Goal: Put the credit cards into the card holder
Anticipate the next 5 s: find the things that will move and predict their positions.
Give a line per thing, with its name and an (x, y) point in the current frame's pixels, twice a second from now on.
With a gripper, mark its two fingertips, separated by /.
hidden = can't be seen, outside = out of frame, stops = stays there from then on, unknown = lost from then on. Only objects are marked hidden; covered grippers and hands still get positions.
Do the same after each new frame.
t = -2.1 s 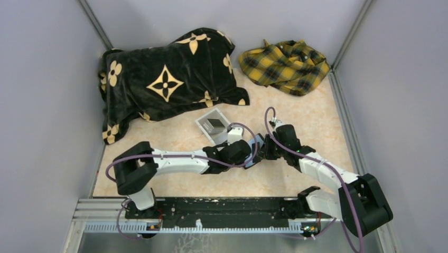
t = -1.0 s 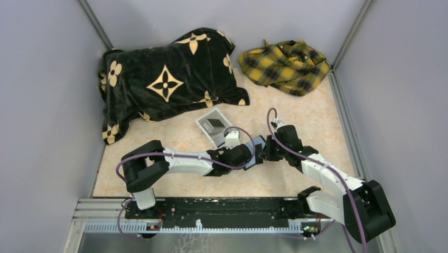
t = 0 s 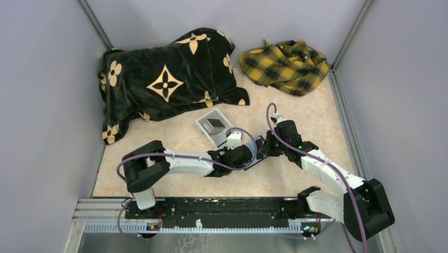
black card holder with blue sleeves: (253, 152) (253, 152) (253, 152) (254, 152) (254, 150) (253, 148) (253, 148) (253, 147) (253, 148) (247, 152) (242, 155)
black credit card: (261, 148) (261, 148) (261, 148) (259, 150) (257, 151) (257, 148) (256, 146) (255, 145) (254, 147) (251, 151) (248, 154)
robot's left gripper: (241, 160)/(242, 160) (240, 160)/(241, 160) (240, 160)/(240, 160) (239, 159)/(240, 159) (237, 153)/(237, 153) (237, 153)/(237, 153) (236, 154)/(236, 154) (235, 154)/(235, 154) (235, 154)/(235, 154) (230, 157)/(231, 157) (226, 162)/(229, 161)
robot's right gripper: (260, 150)/(261, 150) (261, 150)/(261, 150) (259, 150)/(260, 150) (257, 150)/(258, 150) (257, 152)/(258, 152) (256, 149)/(257, 149) (256, 146)/(257, 146) (255, 146)/(255, 146) (253, 146)/(254, 146) (252, 151)/(252, 151) (249, 153)/(249, 153)

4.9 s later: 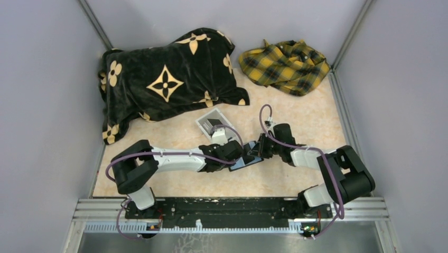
black card holder with blue sleeves: (243, 155) (239, 157) (236, 158) (233, 159) (233, 159) (234, 159) (235, 159) stops
robot's left gripper: (227, 161)/(231, 160) (218, 166)/(224, 164) (215, 164)/(224, 163) (211, 167)/(218, 166) (212, 171)/(214, 170) (217, 168)/(218, 167) (217, 168)/(218, 167) stops
robot's right gripper: (249, 153)/(250, 153) (248, 153)/(248, 153) (246, 153)/(246, 153) (245, 153)/(245, 153) (245, 153)/(245, 153) (244, 152)/(244, 152) (245, 154)/(246, 154) (244, 155)/(244, 155) (241, 157)/(241, 157) stops

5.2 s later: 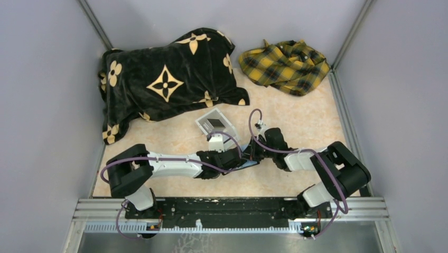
black card holder with blue sleeves: (239, 157) (240, 157) (242, 157) (244, 156) (247, 154) (249, 154) (257, 155) stops
black credit card: (243, 155) (244, 155) (245, 155) (246, 154) (248, 154) (251, 153) (256, 154) stops
robot's left gripper: (220, 165)/(221, 165) (220, 165)/(221, 165) (221, 165)/(222, 165) (225, 164)/(226, 164) (229, 164)/(230, 164) (231, 164)/(232, 164) (233, 165)/(234, 165) (234, 165)/(234, 165) (236, 165)/(237, 165) (236, 165)/(237, 164) (240, 164)/(241, 164)
robot's right gripper: (240, 155)/(240, 155) (240, 155)/(240, 155) (239, 155)/(240, 155) (239, 156)/(244, 155) (238, 155)/(248, 154) (239, 154)/(250, 153) (246, 154)/(257, 154) (254, 150)/(265, 151) (257, 150)/(267, 151) (258, 151)/(265, 151) (255, 151)/(262, 152)

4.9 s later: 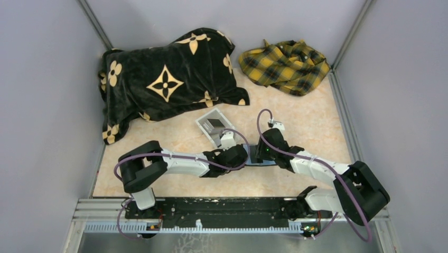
robot's left gripper: (240, 164)/(240, 164) (241, 164)/(241, 164) (241, 164)/(242, 164) (240, 165)/(244, 164) (227, 172)/(237, 170) (190, 175)/(205, 171) (182, 175)/(198, 170) (185, 171)/(201, 166) (185, 170)/(201, 165) stops
robot's right gripper: (256, 151)/(262, 152) (253, 153)/(259, 154) (251, 153)/(257, 154) (251, 151)/(260, 153) (251, 146)/(261, 146) (229, 117)/(240, 115) (211, 123)/(220, 119) (206, 126)/(215, 122) (205, 126)/(212, 123) (203, 127)/(208, 125) (206, 126)/(208, 125)

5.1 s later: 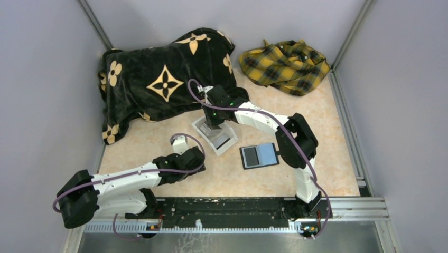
black credit card: (214, 126) (219, 126) (228, 128) (236, 130) (235, 137) (232, 138) (237, 138) (242, 138) (238, 138) (241, 144) (245, 150)
robot's left gripper: (188, 167)/(203, 163) (190, 163)/(204, 159) (198, 146)/(212, 140) (213, 137)/(221, 129) (225, 138)/(231, 128) (229, 135)/(233, 129) (238, 134)/(238, 133) (240, 136)/(240, 136) (235, 136)/(235, 136) (231, 135)/(231, 135) (235, 141)/(235, 141)
robot's right gripper: (207, 125)/(208, 125) (215, 118)/(215, 118) (227, 117)/(227, 117) (239, 128)/(240, 128) (236, 137)/(236, 137) (234, 143)/(234, 143) (237, 144)/(237, 143) (239, 145)/(240, 145) (239, 150)/(248, 144) (250, 154)/(260, 151) (265, 136)/(271, 136)

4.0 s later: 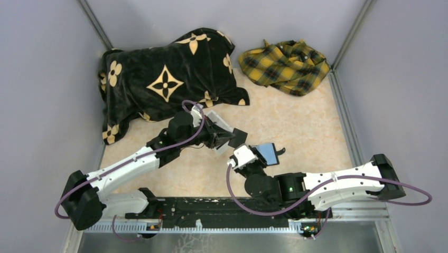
black credit card: (237, 138) (241, 144) (245, 150) (249, 157) (250, 157) (250, 156) (251, 155) stops
robot's left gripper: (235, 135)/(235, 135) (231, 136)/(231, 136) (235, 141)/(235, 141) (247, 153)/(247, 153) (251, 150)/(251, 150) (251, 152)/(251, 152) (251, 152)/(251, 152) (253, 151)/(253, 151) stops
robot's right gripper: (239, 151)/(249, 145) (252, 154)/(262, 150) (265, 134)/(272, 134) (266, 143)/(268, 144) (270, 148)/(270, 148) (273, 149)/(274, 149) (275, 150)/(275, 151) stops

